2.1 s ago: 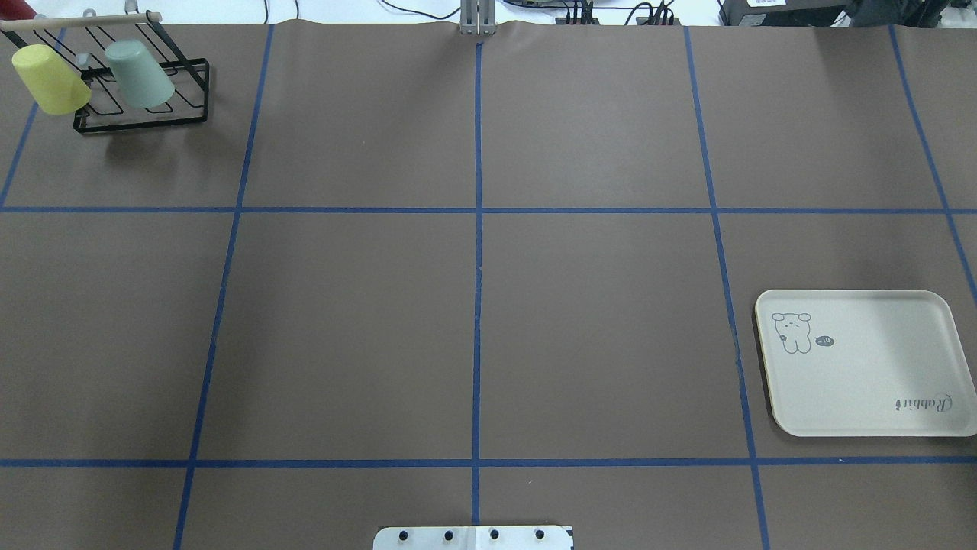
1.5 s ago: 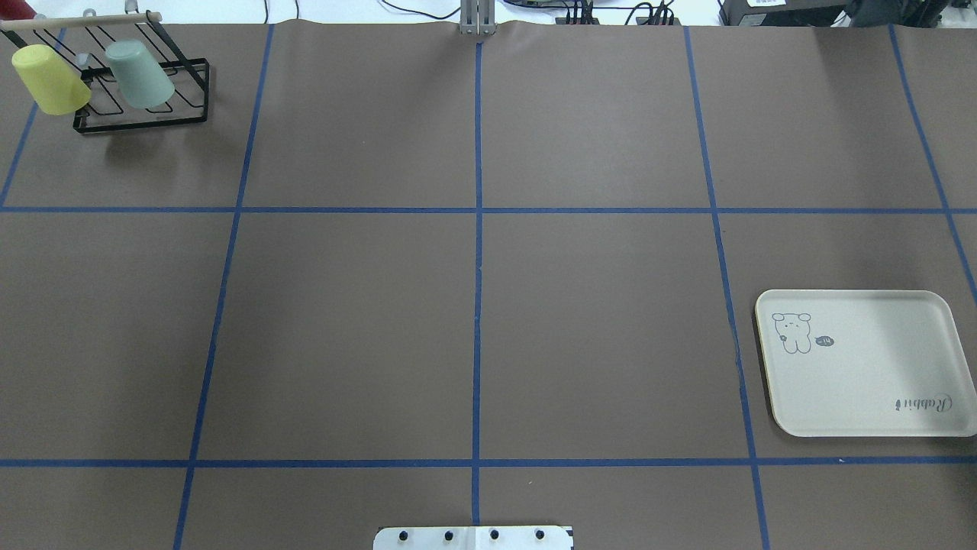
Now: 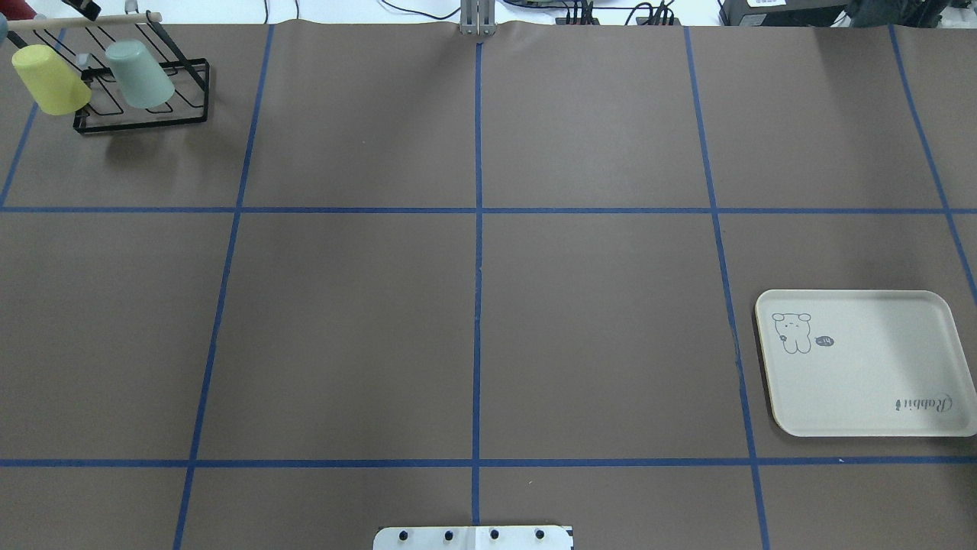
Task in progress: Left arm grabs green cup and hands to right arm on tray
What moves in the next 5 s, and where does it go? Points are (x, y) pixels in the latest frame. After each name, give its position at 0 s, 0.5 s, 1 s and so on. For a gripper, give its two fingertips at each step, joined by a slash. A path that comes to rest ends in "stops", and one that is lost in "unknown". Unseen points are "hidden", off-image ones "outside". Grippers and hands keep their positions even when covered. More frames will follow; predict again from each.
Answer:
robot's left gripper: outside/(94, 15) (87, 24)/(133, 46) (95, 31)/(140, 52) (99, 36)/(144, 58) (107, 47)/(151, 68) (108, 50)/(153, 70) (107, 51)/(152, 71) (103, 49)/(149, 68) (104, 50)/(148, 67) (110, 53)/(148, 68) (112, 55)/(148, 69)

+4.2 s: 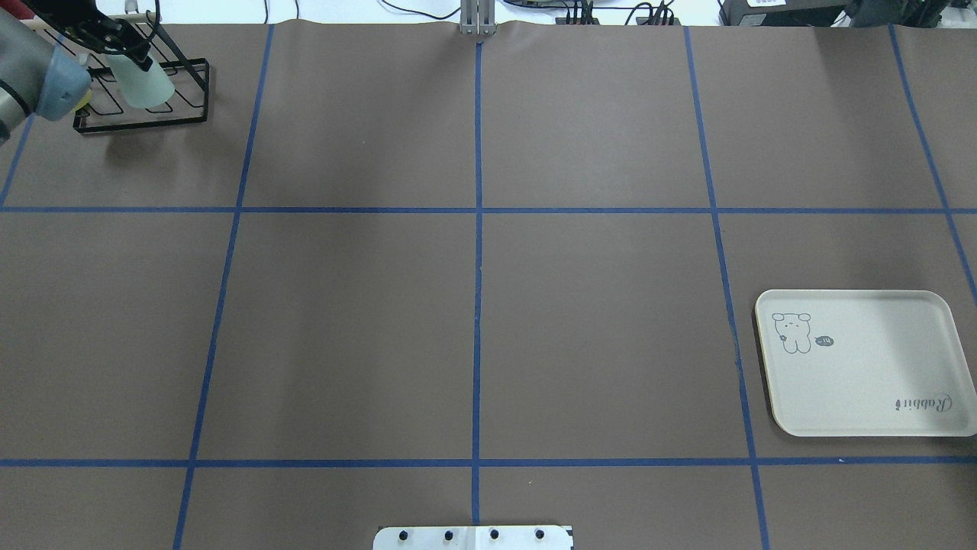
pale green cup: (139, 73) (139, 73) (139, 73) (140, 73) (131, 56) (117, 38) (93, 21) (96, 8) (136, 2) (188, 5) (240, 9)
robot's left gripper: (107, 52)/(147, 67) (111, 54)/(149, 69) (113, 56)/(147, 69) (115, 54)/(148, 67) (106, 36)/(140, 49) (85, 21)/(118, 32) (46, 2)/(76, 8) outside outside outside (198, 1)/outside

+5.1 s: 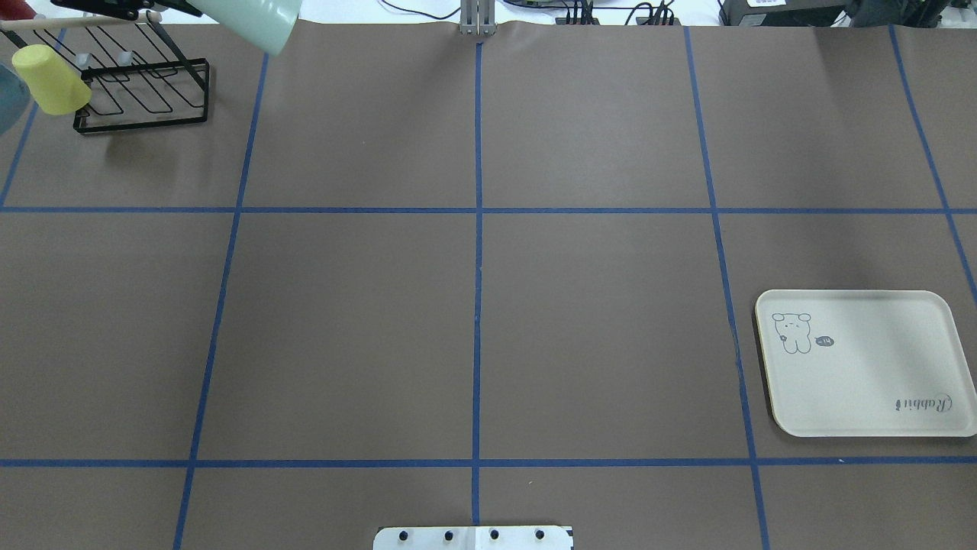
pale green cup: (247, 9) (315, 48) (402, 105) (443, 120) (483, 135) (501, 143) (502, 145) (506, 155) (511, 169) (511, 178) (512, 181)
robot's left gripper: (203, 4)/outside (279, 57)/(306, 3) (354, 122)/(380, 59) (398, 136)/(425, 66) (442, 158)/(472, 86) (450, 165)/(480, 94) (451, 167)/(481, 96) (459, 186)/(490, 117) (460, 193)/(492, 122) stops
robot's right gripper: outside outside outside/(974, 77) (917, 42)/(878, 100) (757, 75)/(718, 133) (642, 98)/(606, 160) (608, 104)/(571, 169) (593, 106)/(553, 171) (587, 104)/(550, 165) (574, 109)/(546, 157) (570, 112)/(546, 154)

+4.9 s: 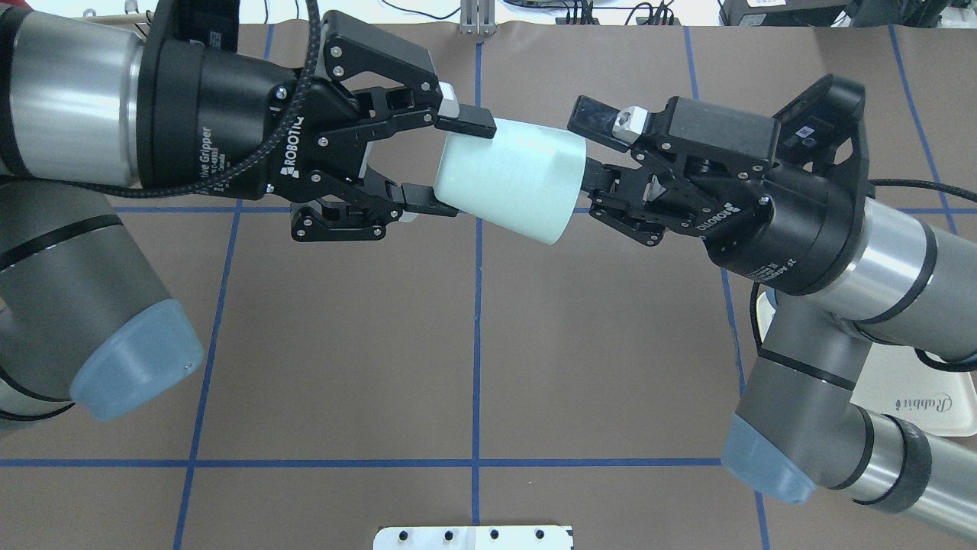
pale green cup: (511, 180) (516, 183) (522, 185) (521, 165) (529, 166) (586, 142) (673, 102) (793, 92) (876, 100) (966, 120) (974, 154)
robot's left gripper: (458, 197)/(489, 128) (463, 202)/(495, 133) (465, 205)/(500, 134) (456, 211)/(506, 114) (444, 216)/(495, 125) (389, 197)/(434, 131) (290, 157)/(337, 126) (158, 136)/(216, 141) outside/(24, 151) outside outside
robot's right gripper: (570, 111)/(546, 154) (563, 116)/(545, 148) (557, 123)/(545, 145) (550, 136)/(549, 138) (554, 140)/(553, 142) (580, 106)/(580, 108) (661, 61)/(661, 62) (793, 75)/(795, 76) (899, 83)/(901, 84) outside outside

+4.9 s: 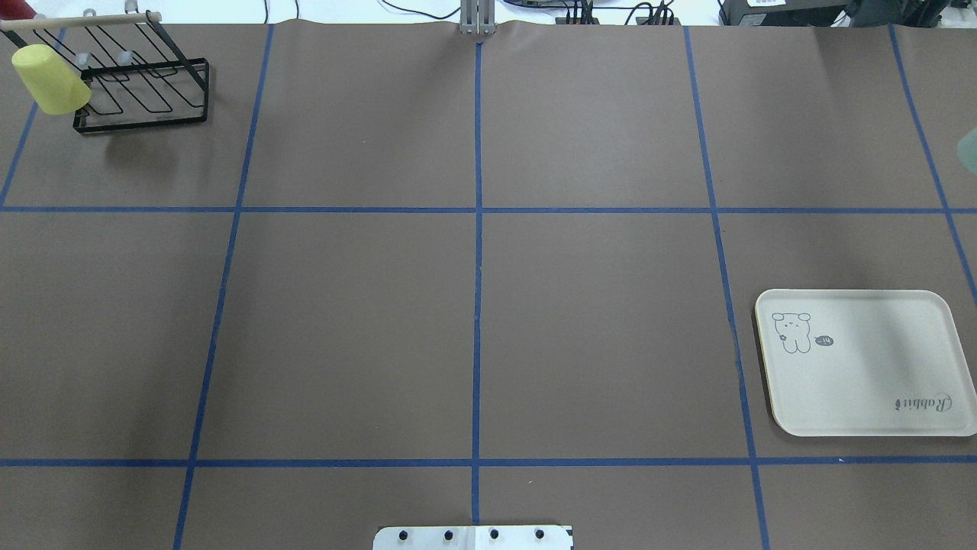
pale green cup: (974, 148) (975, 193) (949, 248) (919, 301) (890, 338) (871, 350) (864, 356) stops
robot's right gripper: outside outside (950, 231)/(952, 231) (901, 300)/(903, 300) (865, 340)/(867, 340) (844, 351)/(856, 351) (830, 325)/(884, 326) (895, 278)/(960, 272) outside outside outside

